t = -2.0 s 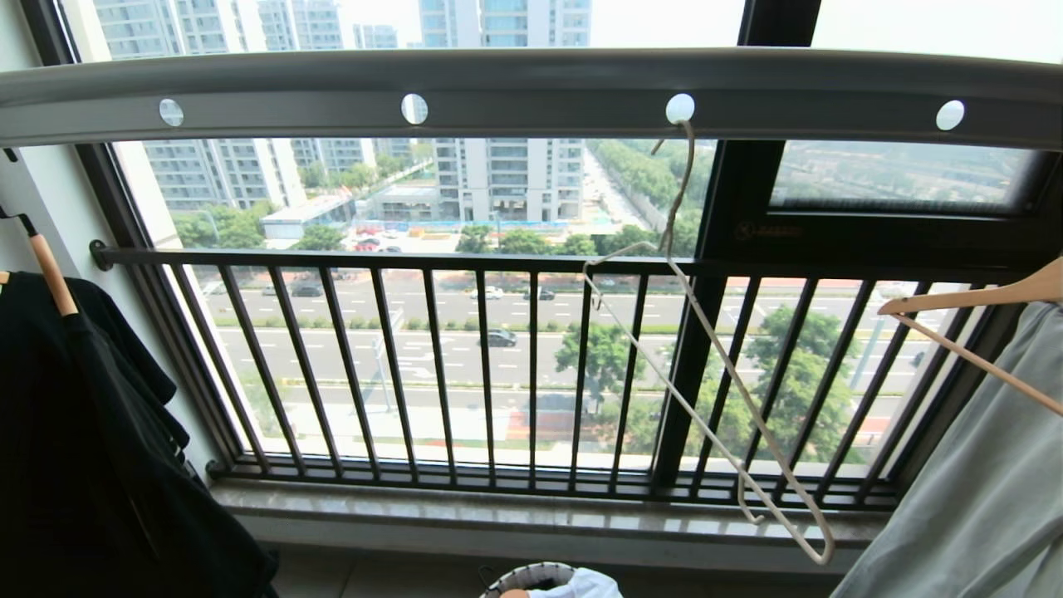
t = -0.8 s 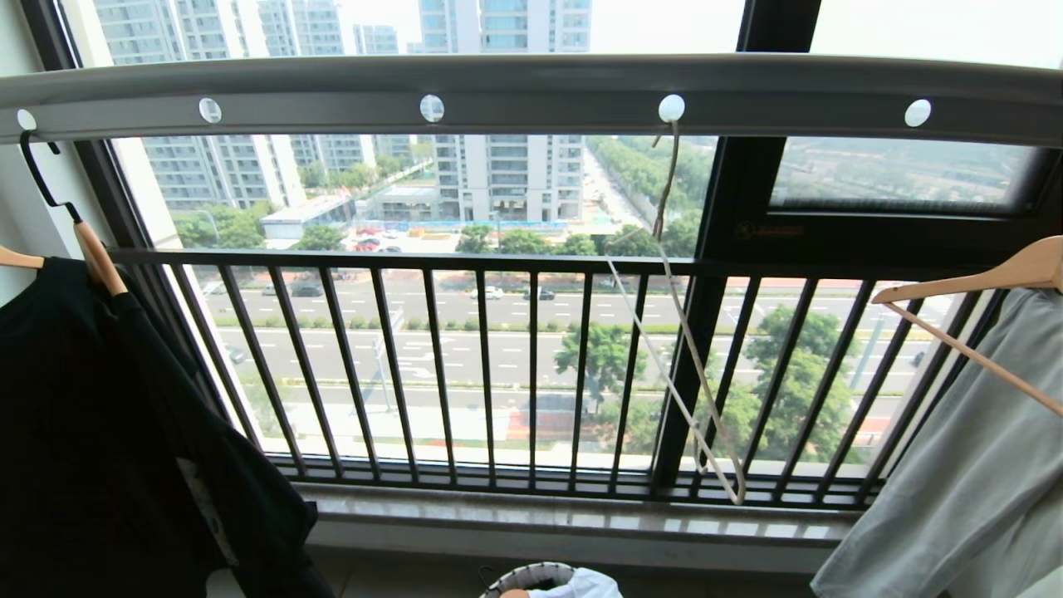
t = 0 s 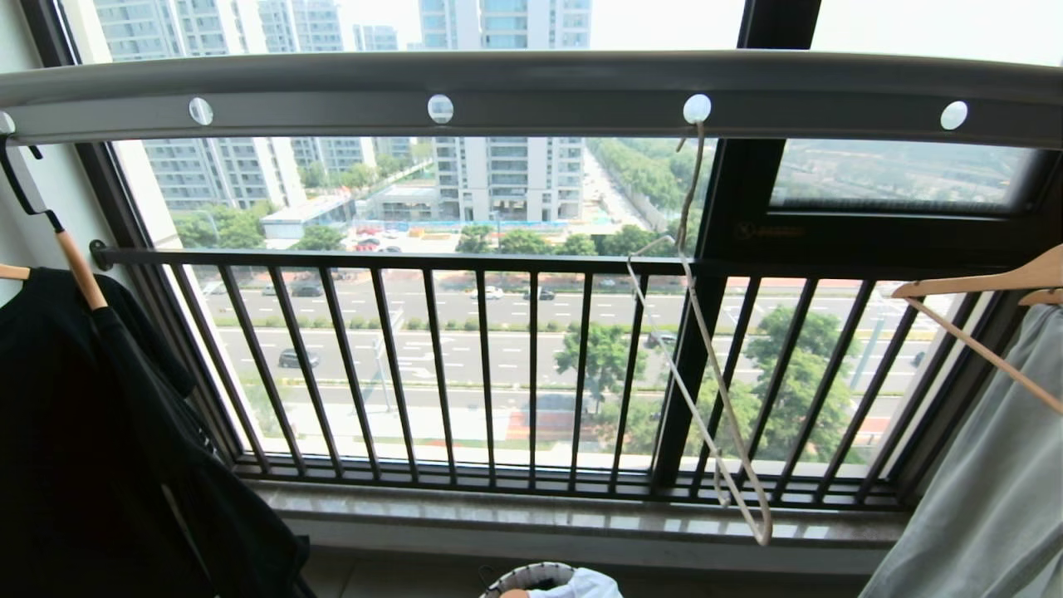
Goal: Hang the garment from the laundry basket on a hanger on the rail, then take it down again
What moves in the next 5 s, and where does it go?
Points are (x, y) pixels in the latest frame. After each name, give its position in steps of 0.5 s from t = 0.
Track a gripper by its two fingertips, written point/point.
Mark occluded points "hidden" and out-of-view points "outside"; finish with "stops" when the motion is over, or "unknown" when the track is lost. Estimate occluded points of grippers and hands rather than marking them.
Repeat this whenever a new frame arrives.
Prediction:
white wire hanger: (698, 346) (682, 350) (656, 346) (646, 328) (656, 325) (666, 327) (677, 346) (656, 339) (637, 331) (635, 320) (650, 317)
robot's right gripper: outside outside outside outside (914, 280)/(916, 279) (804, 281)/(806, 281) (742, 298)/(744, 297) (676, 319)/(741, 298) (603, 328)/(703, 298) (604, 335)/(715, 301) (603, 352)/(717, 313)

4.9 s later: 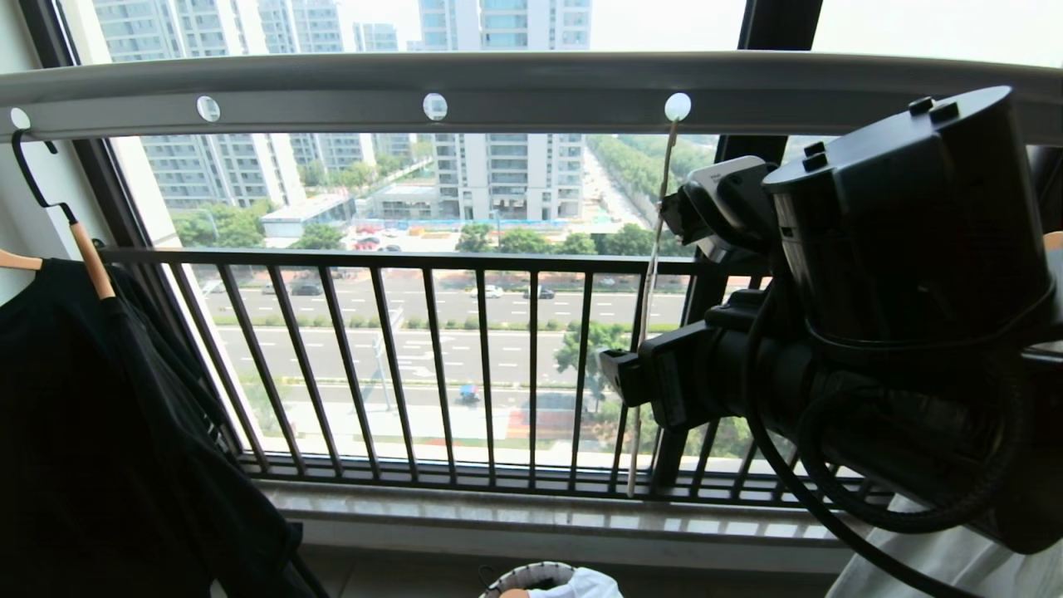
white wire hanger: (648, 316) (663, 325) (676, 337) (684, 343) (681, 335) (674, 324) (679, 329) (685, 336) (674, 341) (657, 331) (639, 322)
robot's right gripper: (603, 352)/(716, 313) (614, 358)/(728, 319) (647, 349)/(760, 316) (655, 350)/(766, 314) (624, 379)/(721, 336) (624, 381)/(720, 336) (623, 396)/(713, 343) (633, 389)/(722, 342) (637, 385)/(725, 341) (648, 381)/(715, 346) (676, 364)/(689, 357)

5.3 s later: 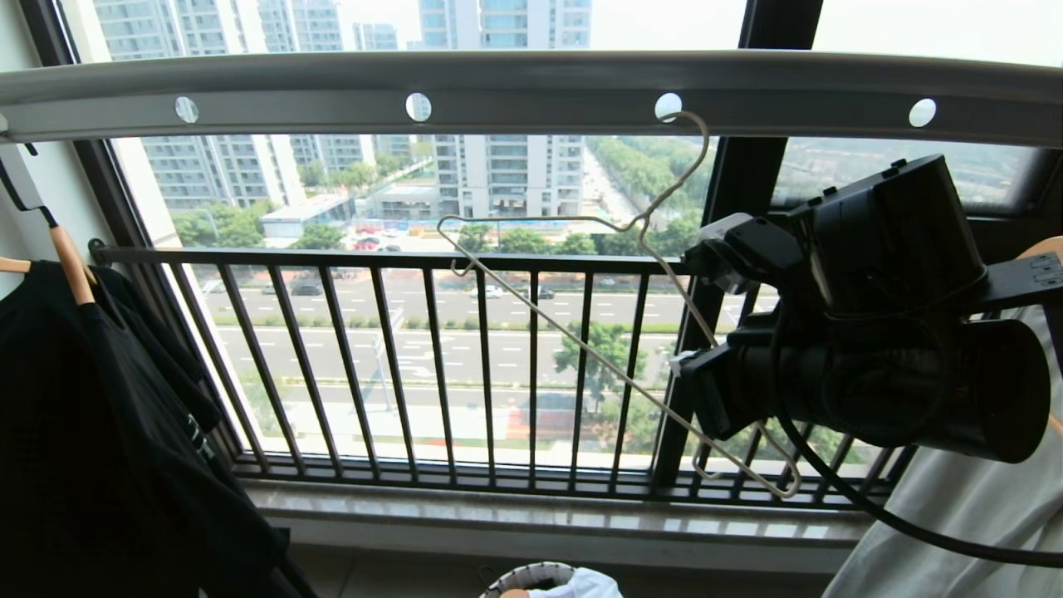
white wire hanger: (628, 316) (664, 321) (684, 321) (697, 320) (711, 316) (728, 305) (759, 285) (815, 336) (824, 400) (804, 446) (805, 472)
robot's right gripper: (683, 361)/(687, 359) (690, 359)/(694, 357) (704, 352)/(708, 350) (715, 352)/(719, 351) (726, 351)/(730, 349) (741, 345)/(745, 343) (772, 328)/(776, 326) (845, 397)/(849, 394) (847, 441)/(851, 438) (840, 487)/(843, 485) (841, 522)/(846, 521)

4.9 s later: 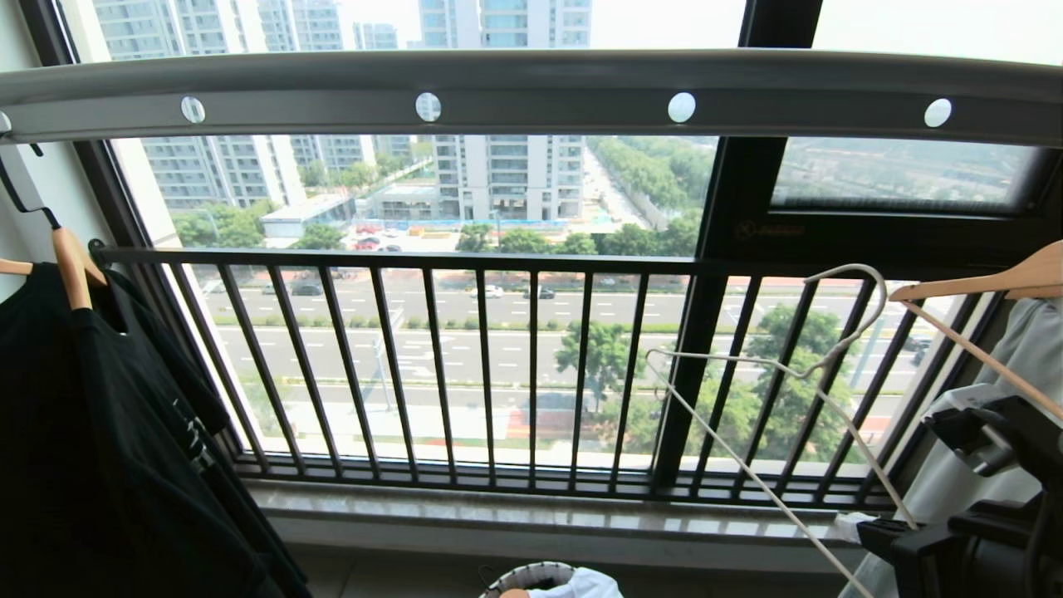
robot's right gripper: (842, 518)/(846, 517) (834, 518)/(838, 517) (817, 514)/(821, 514) (816, 519)/(821, 519) (817, 521)/(821, 521) (819, 524)/(824, 524) (824, 526)/(828, 526) stops

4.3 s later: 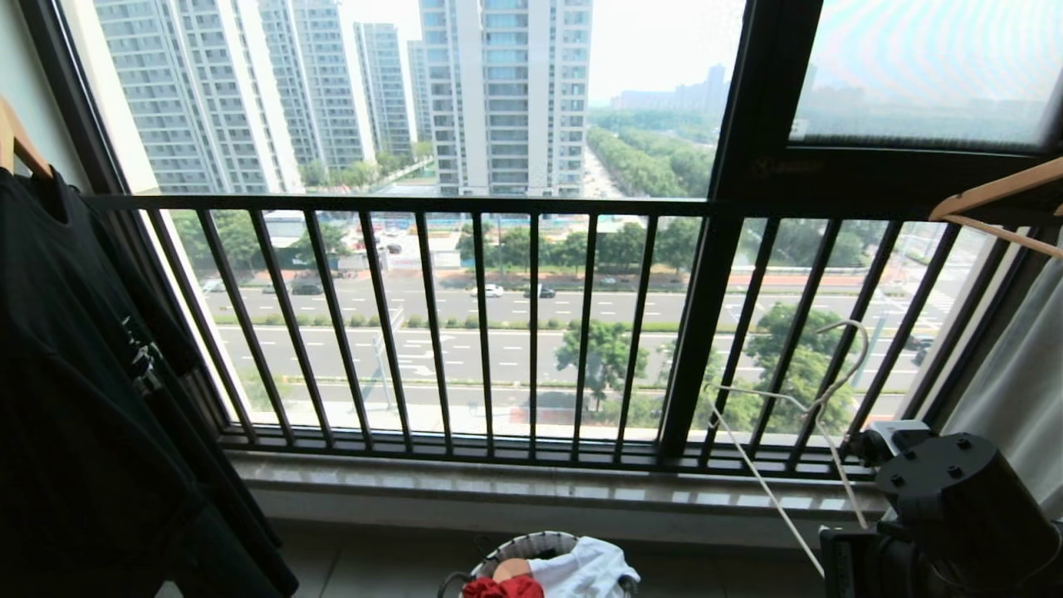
white wire hanger: (806, 488) (806, 487) (808, 485) (810, 485) (811, 484) (810, 483) (811, 474) (826, 466) (836, 461) (846, 455) (858, 447)
robot's right gripper: (827, 530)/(832, 530) (829, 529)/(834, 529) (830, 528)/(834, 528) (831, 527)/(835, 527) (832, 528)/(837, 528) (831, 526)/(836, 526) (832, 517)/(837, 516) (842, 510)/(847, 510) (845, 511)/(849, 510) (855, 506)/(860, 506) (867, 494)/(872, 493)

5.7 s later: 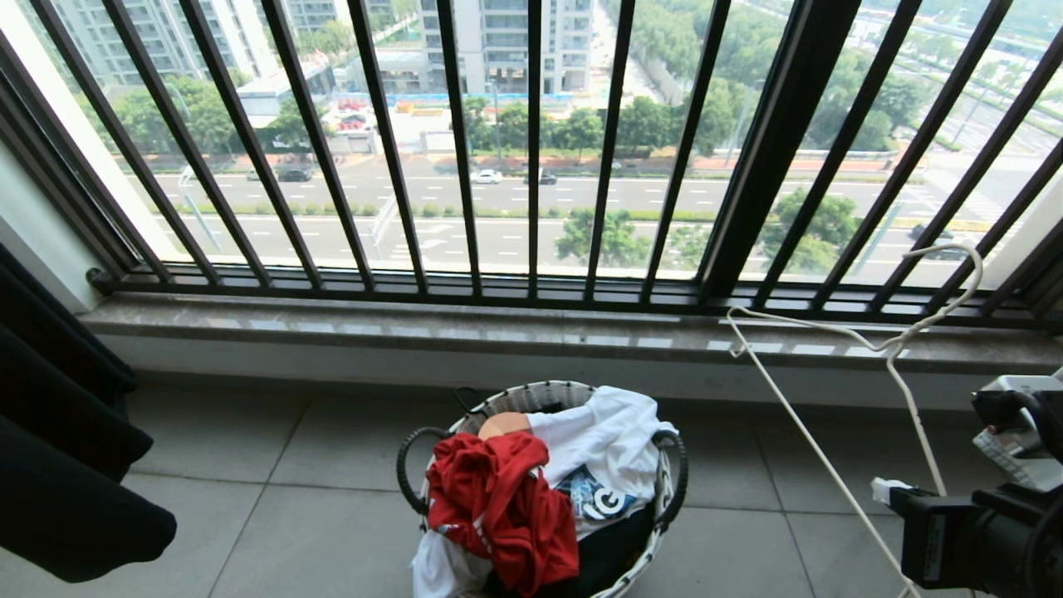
white wire hanger: (877, 432) (885, 426) (892, 423) (901, 419) (912, 415) (918, 410) stops
robot's left gripper: outside outside outside outside outside outside (221, 345)/(224, 348) (441, 431)/(453, 446) (461, 470)/(507, 529) (471, 491)/(524, 569) (505, 521)/(508, 525)
robot's right gripper: (878, 485)/(883, 485) (884, 483)/(889, 483) (890, 480)/(895, 480) (893, 475)/(898, 475) (905, 476)/(910, 476) (907, 470)/(912, 470) stops

